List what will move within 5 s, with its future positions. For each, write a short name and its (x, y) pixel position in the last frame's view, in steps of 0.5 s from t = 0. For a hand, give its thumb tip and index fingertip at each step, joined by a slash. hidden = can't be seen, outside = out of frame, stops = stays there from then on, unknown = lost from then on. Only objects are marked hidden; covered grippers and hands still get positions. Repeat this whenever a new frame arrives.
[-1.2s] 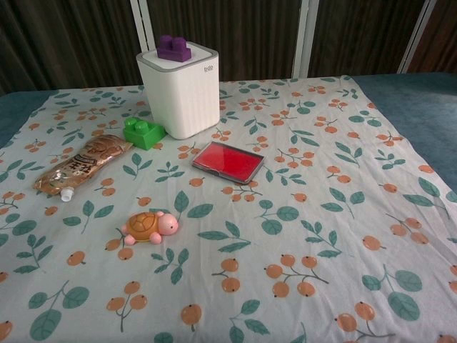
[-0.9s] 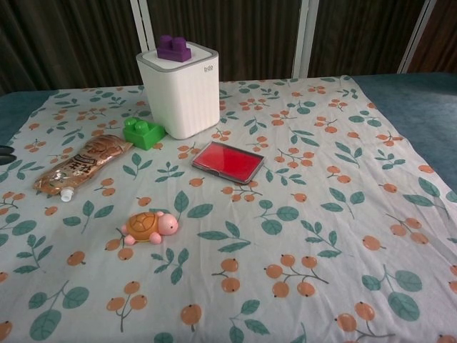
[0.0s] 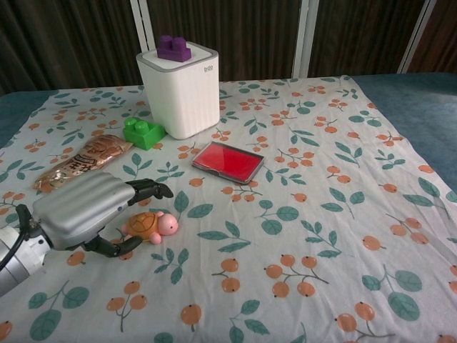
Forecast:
pink and orange toy turtle: (149, 227) (146, 227) (140, 220) (141, 219) (136, 218) (135, 220) (135, 220) (134, 220) (146, 223) stops
left robot hand: (141, 239)/(171, 196) (139, 238)/(155, 214) (136, 229)/(145, 210) (138, 227)/(146, 208) (132, 229)/(154, 194) (129, 232)/(156, 192) (130, 232)/(148, 202) (134, 229)/(140, 210) (131, 234)/(168, 175) (20, 205)/(56, 120) outside

